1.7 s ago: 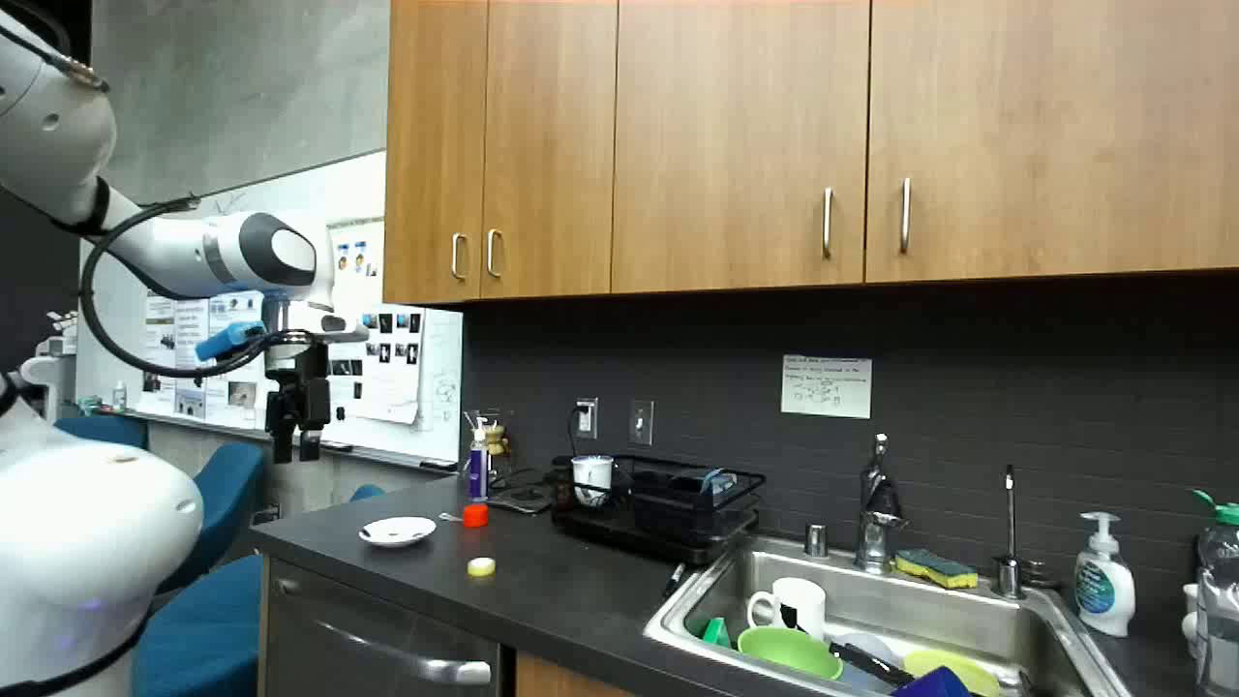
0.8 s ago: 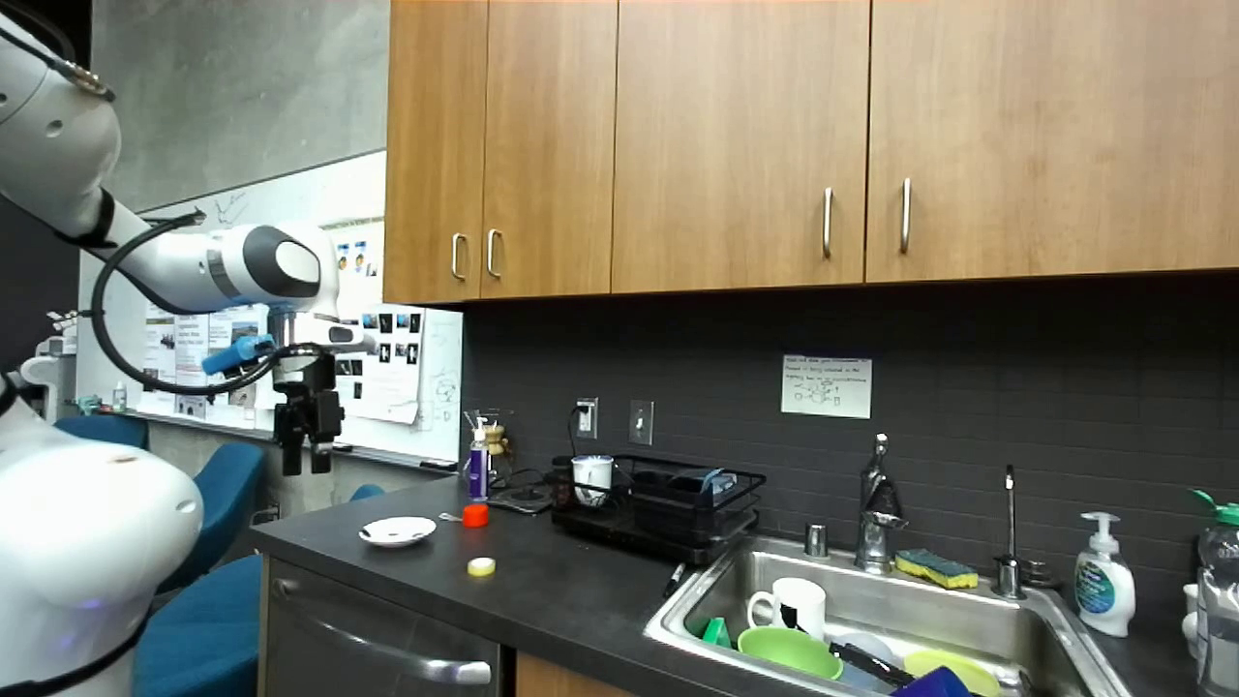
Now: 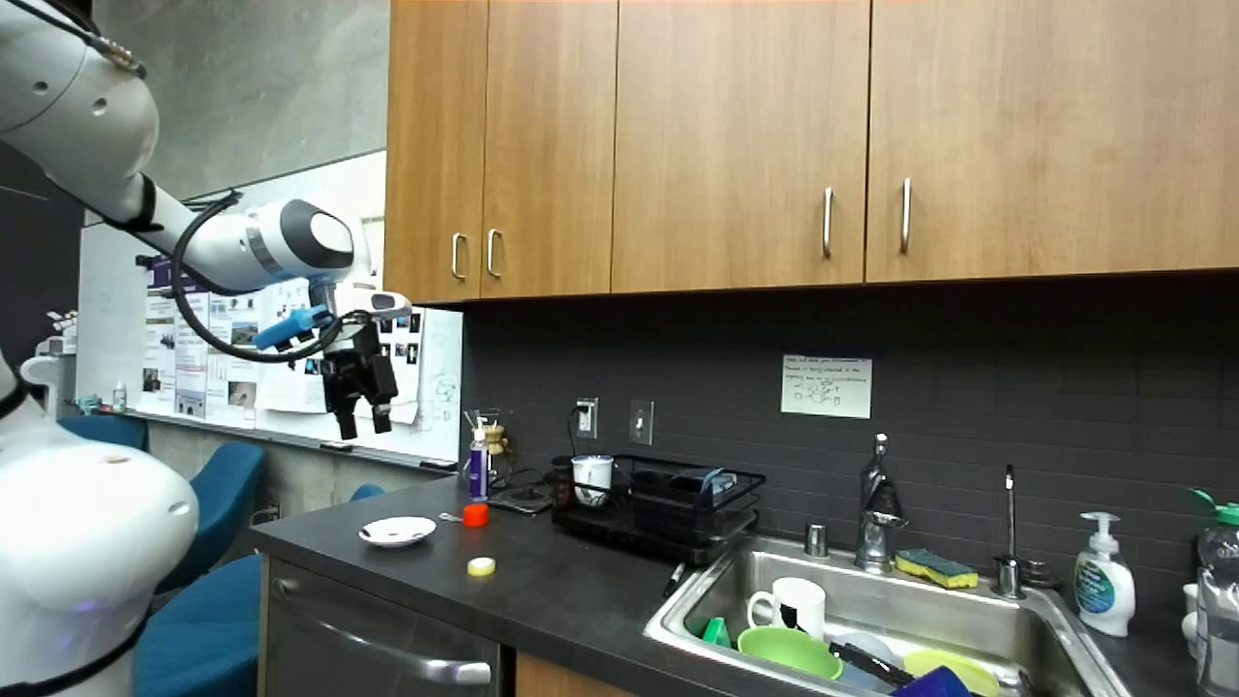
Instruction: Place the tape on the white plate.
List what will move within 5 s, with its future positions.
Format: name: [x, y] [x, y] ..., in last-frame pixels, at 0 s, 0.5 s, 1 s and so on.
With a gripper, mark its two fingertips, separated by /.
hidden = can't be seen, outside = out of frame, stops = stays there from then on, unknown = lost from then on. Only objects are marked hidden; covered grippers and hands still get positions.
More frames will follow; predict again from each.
gripper: [385, 437]/[353, 443] [412, 409]/[379, 418] [441, 430]/[402, 440] [454, 458]/[412, 465] [463, 474]/[421, 478] [446, 478]/[403, 483] [437, 490]/[396, 490] [426, 497]/[391, 487] [413, 499]/[380, 488] [399, 505]/[373, 488] [405, 520]/[378, 503]

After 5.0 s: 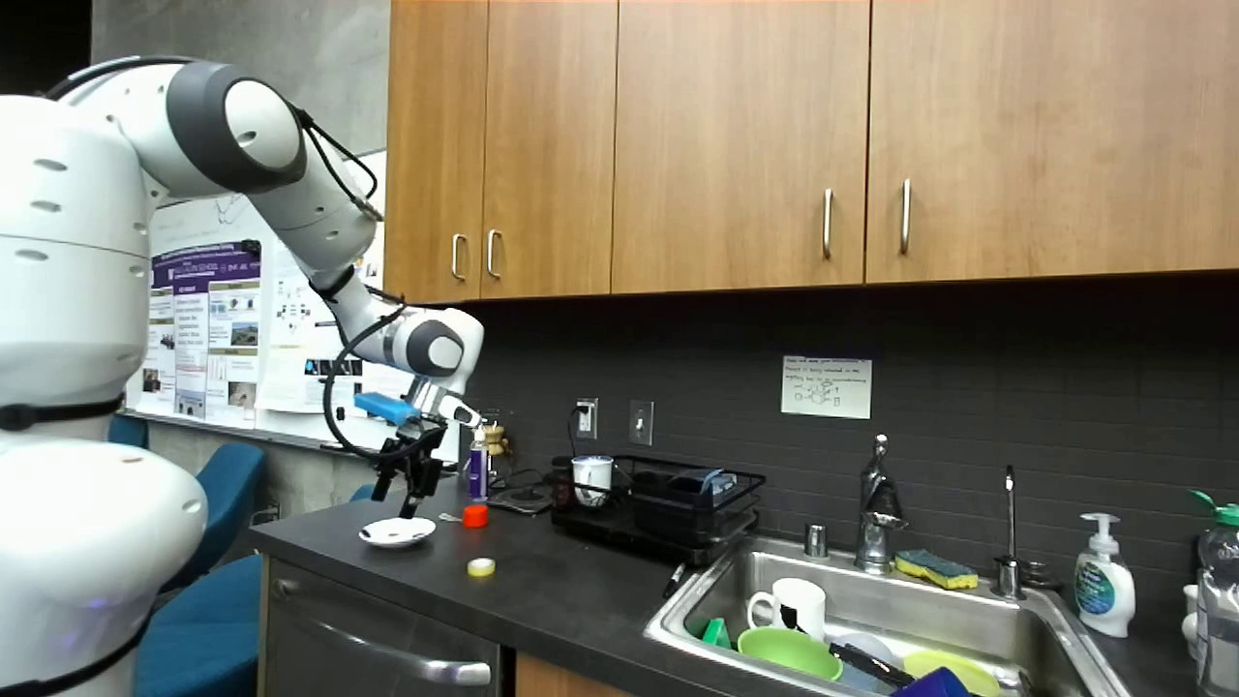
gripper: [405, 520]/[378, 503] [461, 519]/[427, 515] [463, 509]/[425, 514] [482, 497]/[445, 501] [509, 492]/[474, 495] [504, 521]/[469, 519] [501, 529]/[467, 525] [478, 536]/[444, 529] [458, 561]/[427, 550] [458, 588]/[428, 575] [472, 566]/[442, 560]

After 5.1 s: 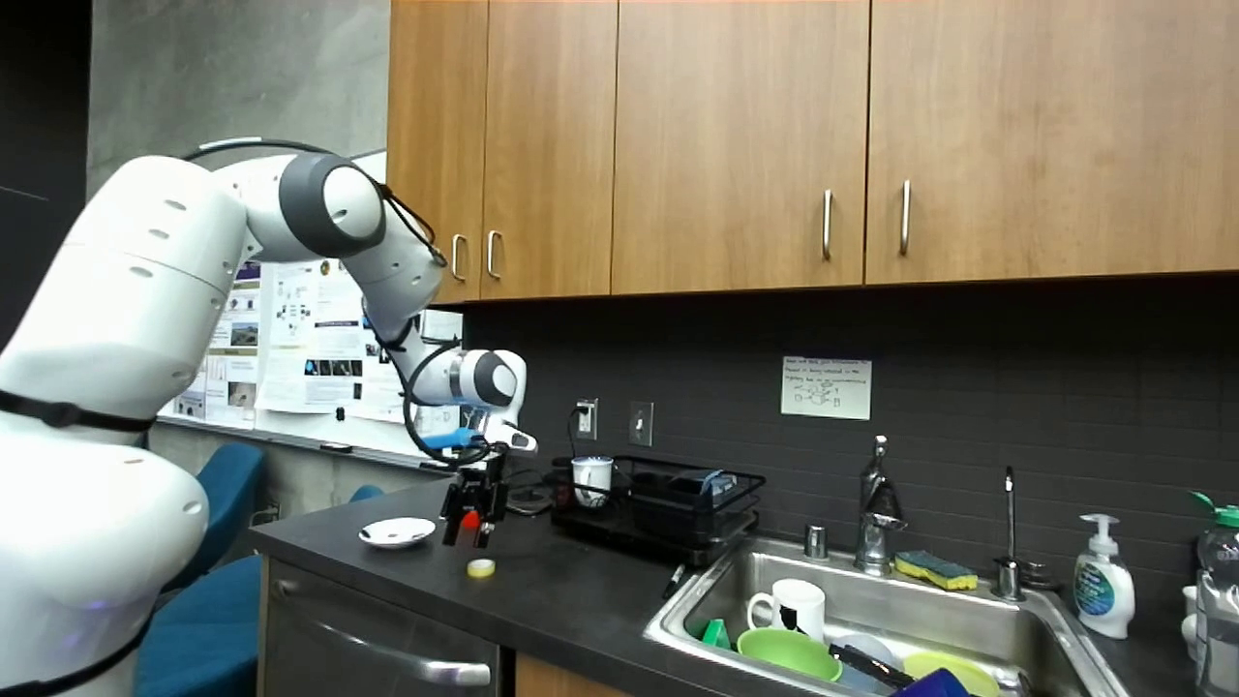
gripper: [479, 550]/[450, 547] [495, 521]/[468, 522] [500, 529]/[474, 530] [514, 545]/[488, 545] [507, 549]/[481, 548] [511, 550]/[487, 548] [514, 548]/[489, 547] [522, 539]/[498, 539] [516, 541]/[490, 540] [484, 563]/[459, 559] [482, 568]/[457, 564]

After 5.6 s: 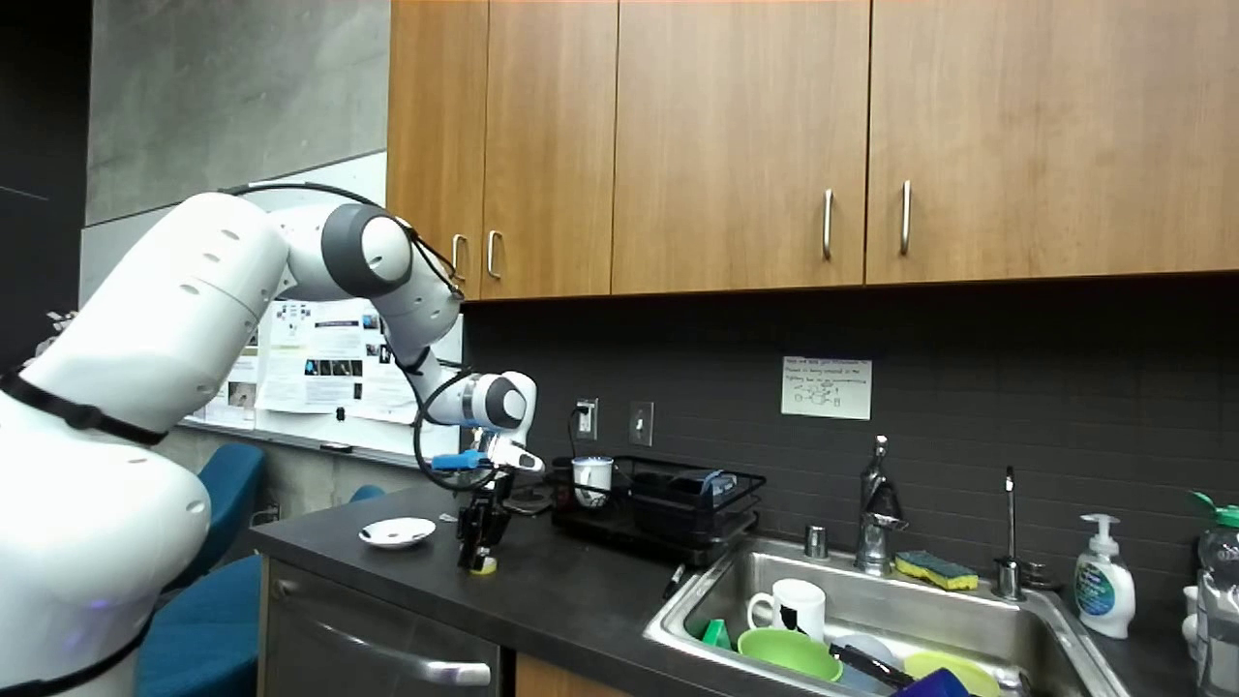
yellow tape roll: [484, 565] [491, 565] [492, 565] [492, 565] [492, 565] [492, 565] [492, 565] [492, 566] [491, 564] [483, 551] [476, 538]
gripper: [476, 570]/[465, 567] [476, 573]/[475, 572] [484, 572]/[471, 569] [498, 562]/[472, 558] [511, 550]/[483, 548] [510, 548]/[481, 546] [511, 561]/[481, 559] [503, 564]/[483, 562] [500, 565]/[485, 563] [497, 563]/[481, 562] [488, 539]/[472, 539]

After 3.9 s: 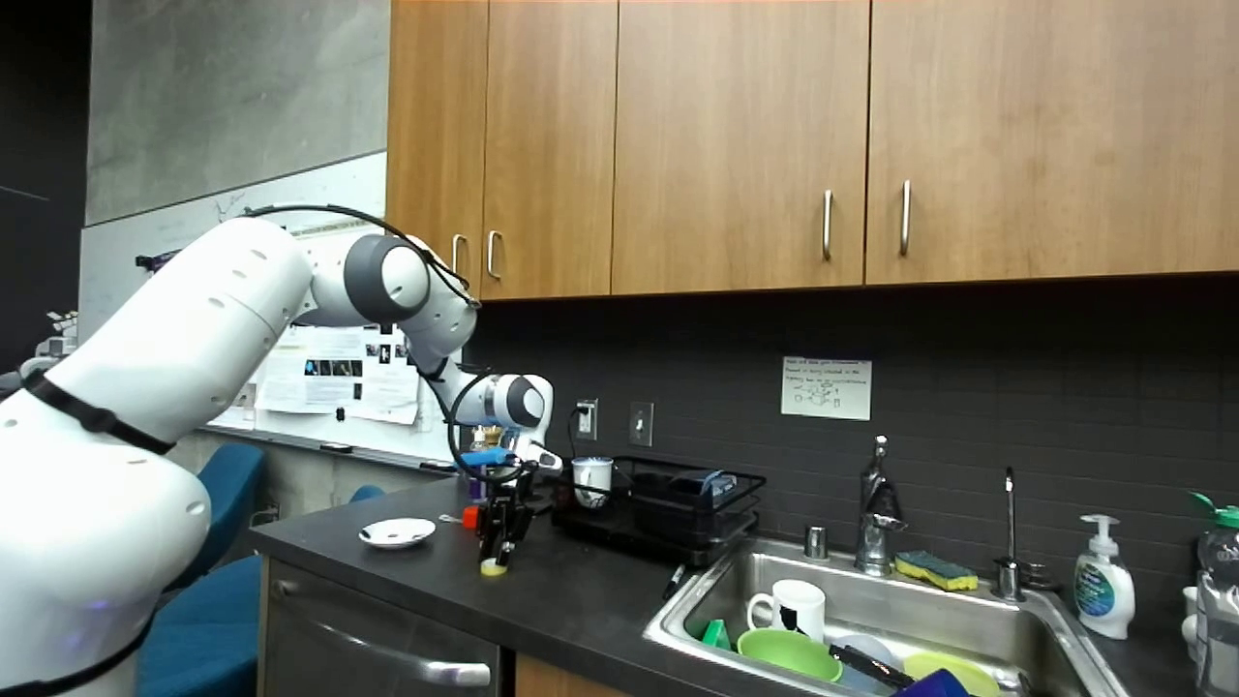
yellow tape roll: [494, 567] [486, 554] [478, 541] [466, 527] [449, 509] [445, 488] [449, 473] [436, 473] [414, 477] [398, 485] [400, 498]
gripper: [500, 565]/[485, 563] [499, 565]/[483, 563] [491, 546]/[475, 546] [470, 524]/[454, 526] [452, 505]/[433, 508] [451, 484]/[432, 489] [463, 466]/[445, 472] [446, 465]/[428, 472] [419, 469]/[402, 475] [403, 478]/[386, 482] [408, 497]/[393, 501]

